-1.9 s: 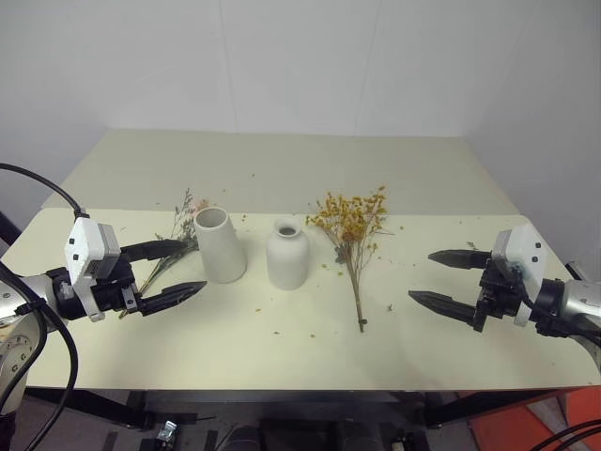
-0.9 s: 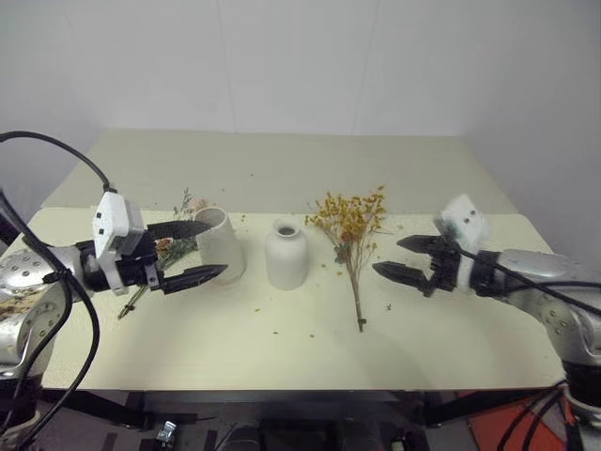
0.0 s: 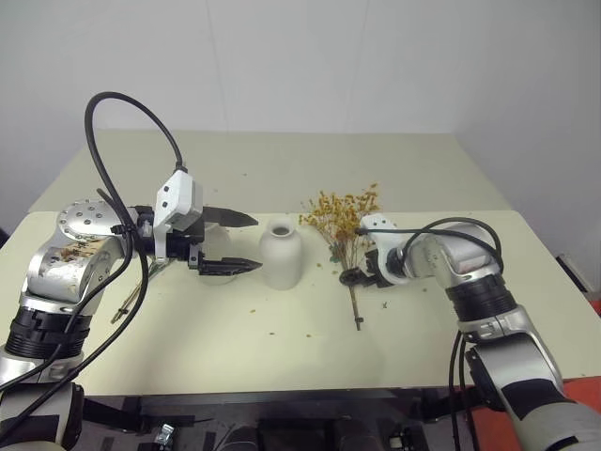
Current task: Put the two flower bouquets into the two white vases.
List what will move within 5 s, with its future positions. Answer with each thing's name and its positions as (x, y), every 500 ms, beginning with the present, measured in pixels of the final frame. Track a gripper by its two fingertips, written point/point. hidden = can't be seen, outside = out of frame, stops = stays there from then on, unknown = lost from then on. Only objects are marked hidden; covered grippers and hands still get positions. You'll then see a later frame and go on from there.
yellow flower bouquet: (344, 238) (338, 231) (374, 124) (348, 79) (306, 59) (265, 66) (253, 78) (256, 83) (260, 89) (263, 96) (266, 97)
left gripper: (259, 223)/(263, 264) (258, 224)/(263, 265) (251, 224)/(256, 264) (246, 222)/(253, 262) (241, 220)/(249, 261) (237, 222)/(246, 261) (235, 224)/(244, 264) stops
right gripper: (351, 272)/(340, 279) (348, 264)/(345, 269) (370, 167)/(366, 170) (340, 135)/(335, 136) (296, 109)/(292, 109) (264, 123)/(259, 123) (256, 142)/(252, 142) (258, 147)/(254, 147) (261, 151)/(257, 151) (264, 156)/(260, 156) (267, 157)/(263, 157)

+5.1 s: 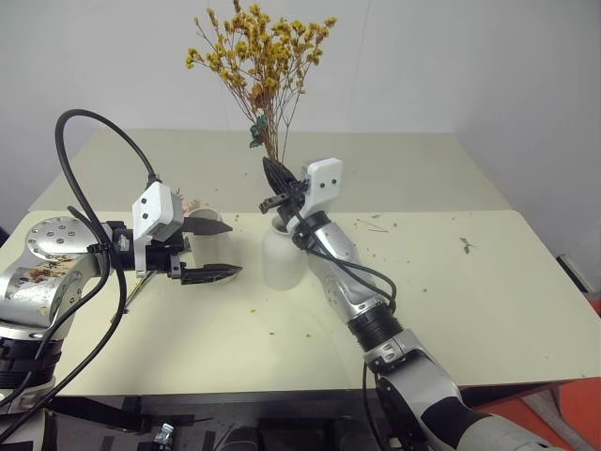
yellow flower bouquet: (266, 97) (224, 103) (266, 152) (281, 179) (281, 179) (282, 180) (283, 180) (285, 180) (286, 180) (290, 180) (284, 180)
green bouquet with pinecone: (162, 254) (162, 254) (162, 254) (163, 254) (164, 253) (166, 252) (167, 251) (167, 249) (159, 209) (159, 122) (184, 88)
left gripper: (234, 228)/(243, 268) (233, 227)/(243, 267) (234, 226)/(244, 265) (230, 226)/(241, 265) (181, 236)/(201, 271) (132, 247)/(160, 276) (121, 257)/(151, 275) (154, 259)/(170, 266) (150, 225)/(154, 229) (149, 154)/(153, 158) (181, 122)/(184, 126)
right gripper: (267, 157)/(263, 157) (261, 138)/(221, 154) (277, 164)/(236, 177) (293, 197)/(257, 219) (300, 217)/(273, 247) (307, 238)/(289, 275) (305, 244)/(291, 285) (304, 239)/(288, 279) (317, 237)/(302, 276) (358, 199)/(342, 241) (372, 106)/(351, 157)

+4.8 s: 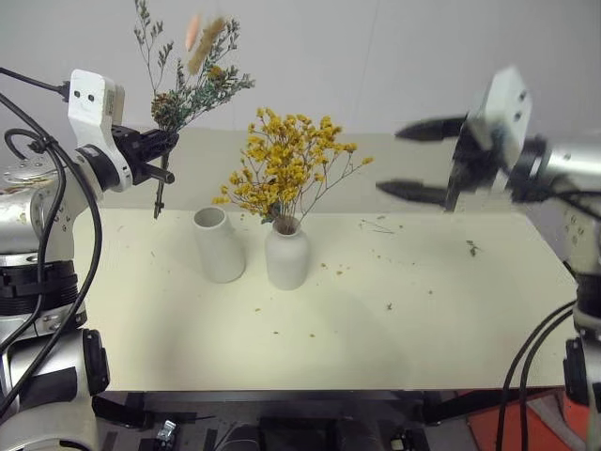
yellow flower bouquet: (286, 180) (280, 180) (277, 182) (278, 187) (280, 194) (280, 197) (280, 197) (280, 197) (280, 197) (284, 195) (282, 189)
green bouquet with pinecone: (181, 97) (191, 69) (190, 74) (185, 80) (179, 79) (179, 83) (183, 97) (189, 116) (197, 149) (201, 190) (201, 190)
left gripper: (176, 133)/(179, 136) (191, 101)/(194, 105) (190, 108)/(194, 112) (184, 114)/(188, 118) (180, 113)/(184, 116) (184, 118)/(189, 120) (189, 133)/(194, 136) (188, 149)/(207, 155) (178, 163)/(213, 175) (149, 164)/(187, 188) (174, 158)/(206, 187)
right gripper: (394, 134)/(376, 185) (327, 49)/(302, 101) (308, 31)/(278, 75) (270, 73)/(243, 110) (254, 122)/(233, 158) (258, 135)/(239, 172) (259, 136)/(239, 173) (260, 137)/(240, 175) (260, 138)/(241, 176) (268, 138)/(248, 178) (338, 88)/(311, 127)

